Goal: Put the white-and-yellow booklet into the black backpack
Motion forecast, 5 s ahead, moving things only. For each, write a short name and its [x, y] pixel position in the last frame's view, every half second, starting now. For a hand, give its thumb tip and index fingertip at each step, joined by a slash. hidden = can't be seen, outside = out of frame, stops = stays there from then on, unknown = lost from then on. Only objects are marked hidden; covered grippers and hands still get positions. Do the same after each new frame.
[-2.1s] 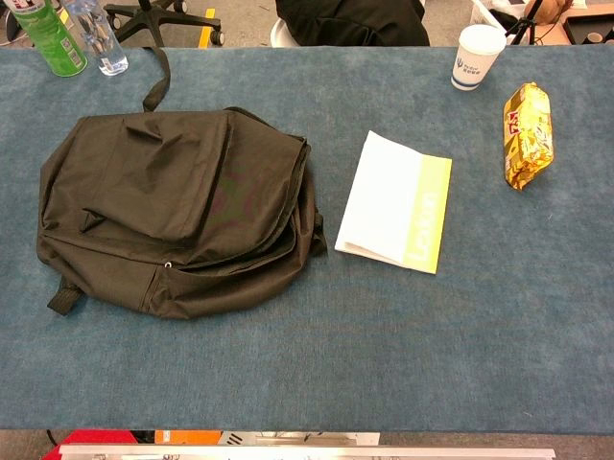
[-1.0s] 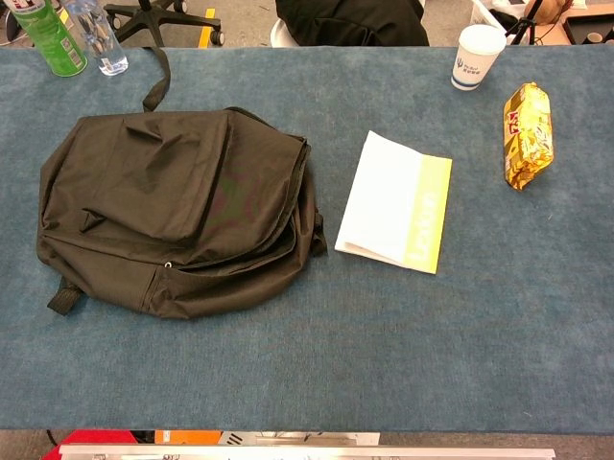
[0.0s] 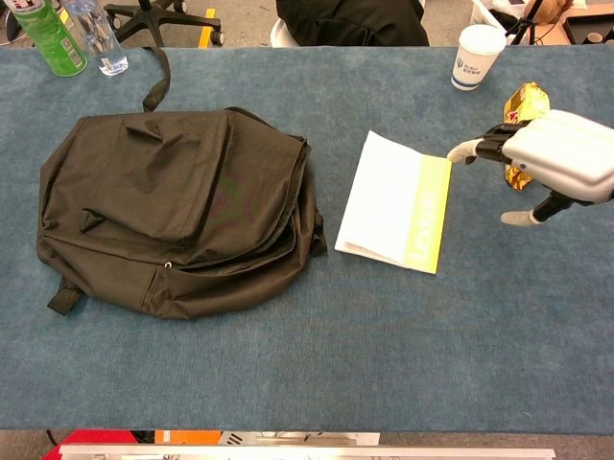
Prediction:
white-and-yellow booklet: [394, 203] [394, 203] [394, 205] [392, 204] [392, 204] [391, 204] [381, 199] [361, 188] [345, 178] [360, 152] [442, 59]
black backpack: [178, 211] [178, 211] [178, 211] [178, 211] [178, 211] [178, 211] [178, 211] [175, 211] [166, 210] stops
right robot hand: [503, 218]/[449, 158] [459, 232]/[396, 171] [444, 232]/[378, 180] [442, 225]/[375, 177] [442, 223]/[374, 177] [438, 222]/[370, 177] [426, 213]/[365, 173] [401, 195]/[359, 171] [376, 180]/[361, 175] [383, 143]/[368, 129] [469, 52]/[477, 34]

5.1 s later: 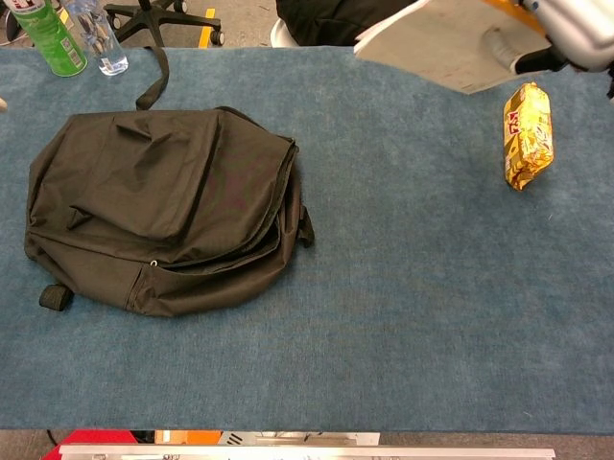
white-and-yellow booklet: [459, 40] [498, 23] [510, 23] [516, 24] [526, 22] [531, 23] [535, 23] [540, 20] [537, 23] [543, 19] [521, 27]
black backpack: [165, 209] [165, 209] [165, 209] [165, 209] [165, 209] [165, 209] [165, 209] [165, 209] [167, 204] [170, 191] [171, 177]
left robot hand: [0, 158]/[5, 107] [82, 202]/[135, 160] [151, 225]/[212, 184] [193, 244]/[258, 195] [219, 253]/[283, 194] [225, 254]/[286, 186] [224, 244]/[275, 175] [224, 225]/[260, 161] [210, 186]/[219, 164] [196, 160]/[191, 147] [171, 131]/[161, 122]
right robot hand: [486, 34]/[499, 14] [534, 12]/[545, 0] [547, 12]/[558, 0] [555, 11]/[566, 0] [568, 8]/[578, 0] [575, 8]/[585, 0] [581, 7]/[591, 0] [589, 2]/[599, 0] [586, 5]/[596, 0] [595, 1]/[604, 0] [566, 11]/[574, 3]

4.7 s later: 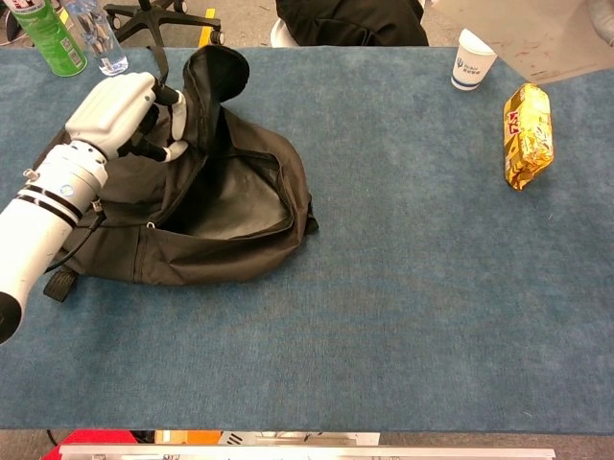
white-and-yellow booklet: [544, 18] [500, 35] [390, 70] [291, 112] [247, 128] [243, 130] [217, 139] [194, 148] [183, 160] [187, 168] [193, 170]
black backpack: [173, 183] [170, 171] [168, 166] [166, 165] stops
left robot hand: [185, 145]/[178, 136] [159, 118]/[146, 110] [144, 106]/[128, 99] [135, 99]/[117, 94] [126, 96]/[107, 89] [121, 95]/[102, 89] stops
right robot hand: [596, 0]/[605, 0] [540, 21]/[547, 6] [424, 60]/[418, 37] [317, 104]/[300, 87] [260, 120]/[236, 111] [249, 130]/[226, 123] [218, 143]/[193, 136] [191, 154]/[163, 149] [176, 167]/[149, 162] [182, 173]/[155, 168] [191, 172]/[161, 162]

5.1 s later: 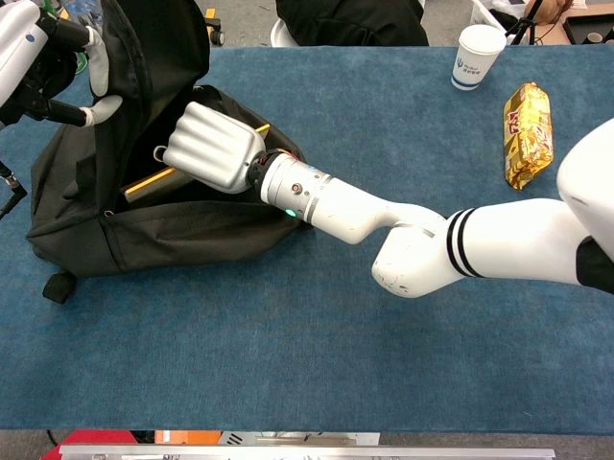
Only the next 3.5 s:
white-and-yellow booklet: [194, 171] [192, 173] [194, 179] [196, 188] [198, 201] [192, 217] stops
black backpack: [162, 164] [162, 164] [162, 164] [162, 164] [164, 172] [169, 198] stops
left robot hand: [120, 99]/[100, 93] [118, 99]/[98, 93] [118, 100]/[98, 94] [116, 100]/[96, 95] [120, 110]/[109, 100] [141, 145]/[169, 107] [98, 126]/[122, 85] [32, 134]/[49, 91]
right robot hand: [192, 172]/[162, 161] [209, 167]/[176, 147] [229, 167]/[206, 147] [227, 172]/[203, 156] [268, 134]/[245, 115] [382, 37]/[366, 5] [506, 41]/[501, 10] outside

